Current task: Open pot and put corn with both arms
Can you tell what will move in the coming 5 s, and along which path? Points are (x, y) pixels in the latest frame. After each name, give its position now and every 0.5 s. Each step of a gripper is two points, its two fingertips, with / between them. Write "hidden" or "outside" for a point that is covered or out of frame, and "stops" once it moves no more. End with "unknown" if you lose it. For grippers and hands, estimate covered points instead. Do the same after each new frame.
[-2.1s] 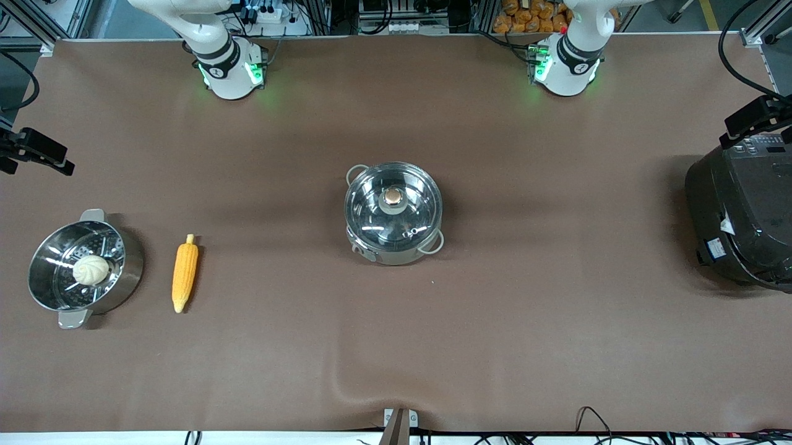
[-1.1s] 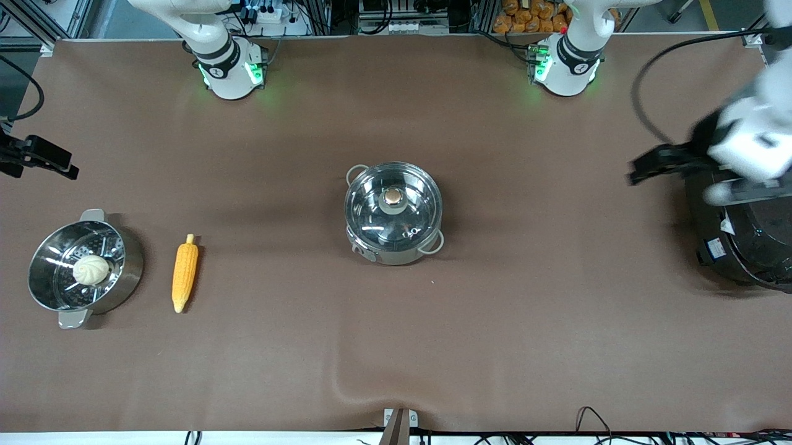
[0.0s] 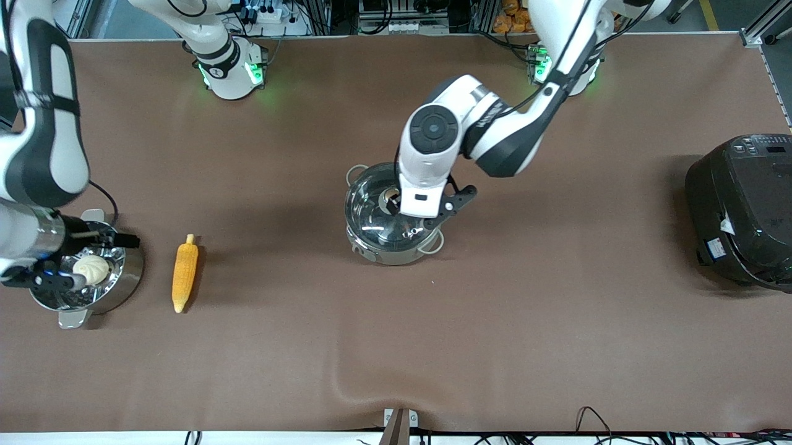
glass pot lid: (394, 205) (394, 205) (394, 205) (394, 205) (393, 207) (408, 213) (498, 231) (587, 249) (599, 253) (593, 253) (593, 252)
yellow corn cob: (184, 273) (184, 273) (184, 273) (184, 273) (185, 273) (192, 271) (230, 257) (268, 243) (340, 218) (384, 211) (392, 211)
robot's left gripper: (401, 209)/(431, 186) (383, 208)/(410, 184) (378, 211)/(405, 188) (382, 211)/(403, 193) (386, 209)/(400, 196) (392, 214)/(407, 201) (508, 226)/(528, 214) (609, 255)/(627, 249) (596, 254)/(612, 250) (593, 255)/(609, 251) (611, 260)/(644, 254)
robot's right gripper: (96, 241)/(135, 244) (133, 276)/(168, 278) (162, 284)/(195, 284) (171, 273)/(202, 273) (173, 269)/(197, 268) (178, 271)/(191, 269) (181, 267)/(194, 262) (247, 246)/(257, 234) (334, 223)/(338, 209) (383, 219)/(384, 206) (389, 218)/(390, 205)

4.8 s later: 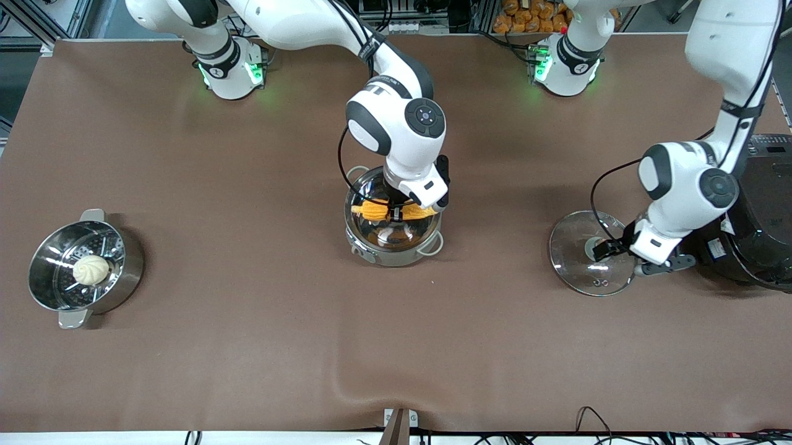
robot's left gripper: (597, 259)/(626, 253) (659, 236)/(700, 229) (681, 174)/(730, 169) (676, 152)/(727, 146) (667, 151)/(721, 145) (670, 152)/(723, 145) (678, 152)/(731, 145) (679, 152)/(732, 145) (686, 151)/(740, 144) (698, 150)/(753, 144) (701, 146)/(757, 142)
robot's right gripper: (389, 218)/(390, 206) (380, 214)/(382, 202) (377, 214)/(379, 202) (381, 214)/(383, 202) (382, 221)/(389, 194) (356, 226)/(372, 192) (210, 242)/(246, 210) (76, 201)/(127, 179) (50, 142)/(102, 142) (9, 135)/(62, 137) (4, 138)/(60, 141)

